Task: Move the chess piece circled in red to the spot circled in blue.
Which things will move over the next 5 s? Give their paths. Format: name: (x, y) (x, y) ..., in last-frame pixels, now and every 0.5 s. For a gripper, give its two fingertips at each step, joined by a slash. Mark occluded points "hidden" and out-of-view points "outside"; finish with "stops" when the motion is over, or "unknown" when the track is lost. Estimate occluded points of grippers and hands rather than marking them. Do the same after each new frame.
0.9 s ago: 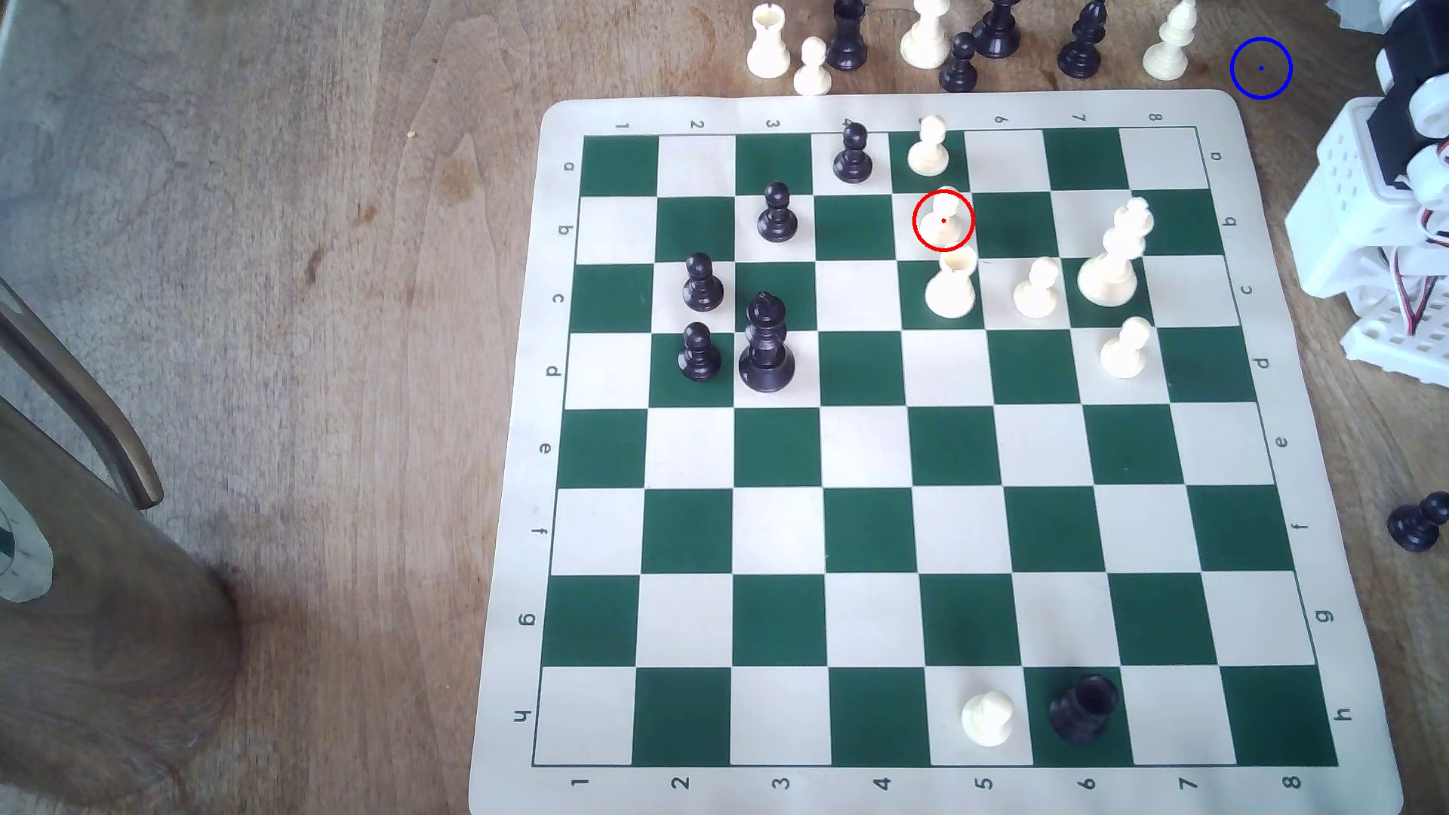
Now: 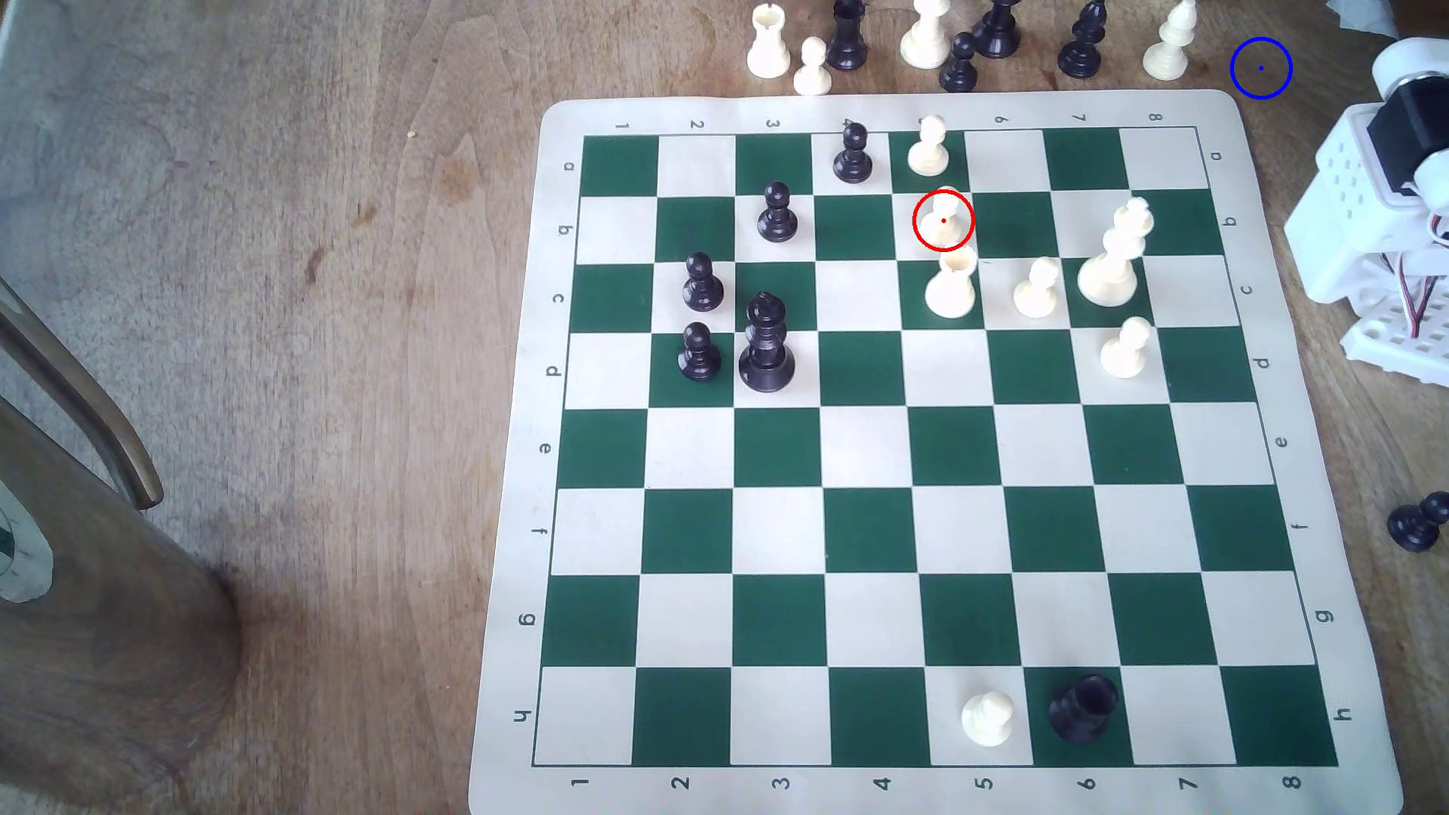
gripper: outside outside outside (1057, 25)/(1057, 25) (926, 93)/(940, 74) (945, 166)/(961, 142) (941, 199)/(957, 173) (936, 214)/(952, 190) (936, 233)/(948, 213) (925, 230)/(933, 217) (929, 228)/(935, 218)

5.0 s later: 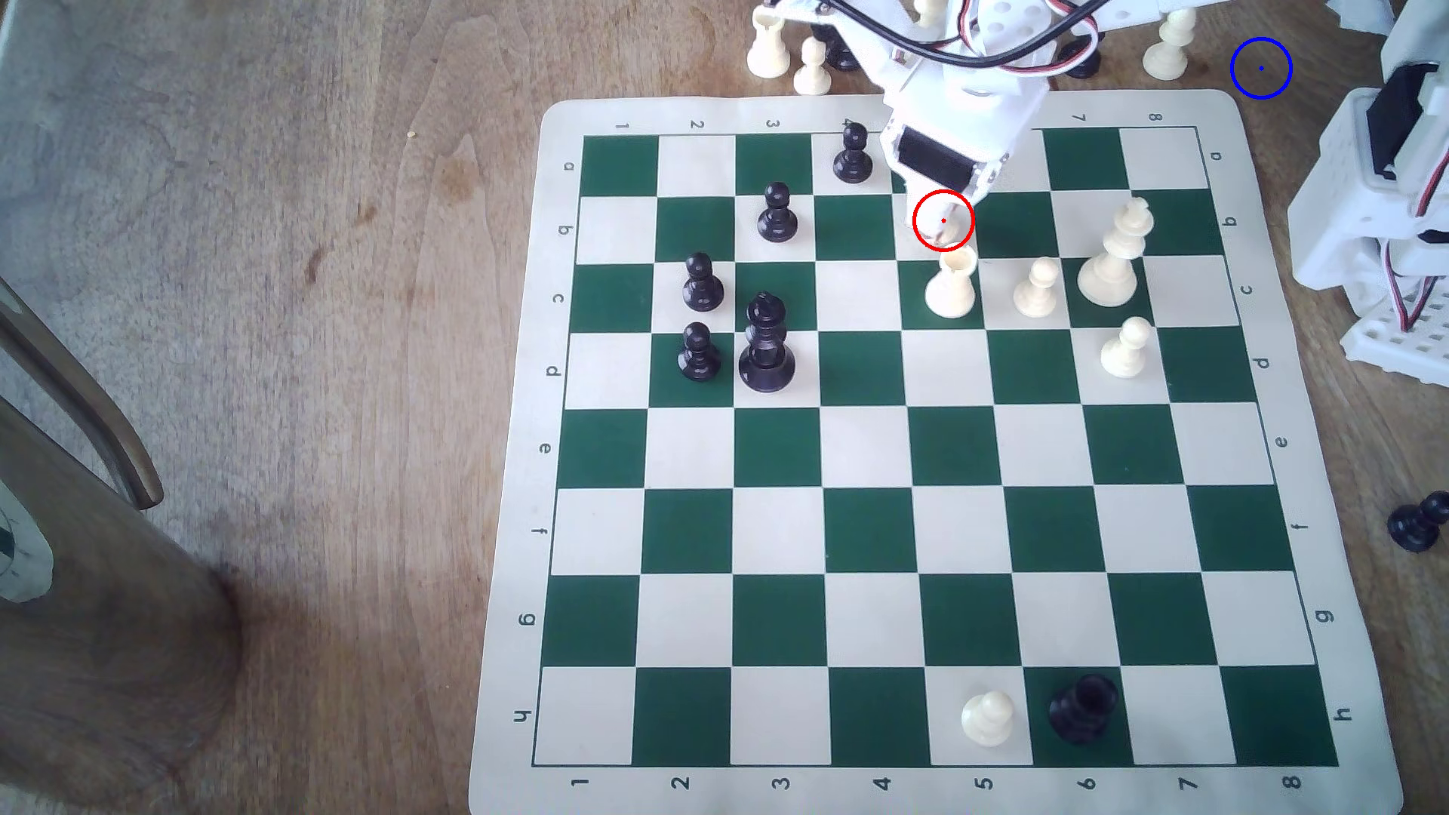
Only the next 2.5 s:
white pawn: (944, 217) (1019, 81) (1157, 8) (1246, 24) (1271, 40) (1260, 50)
gripper: (929, 228)/(935, 218) (1007, 56)/(1015, 48) outside (1233, 9)/(1243, 4) (1262, 30)/(1273, 26) (1241, 39)/(1252, 35)

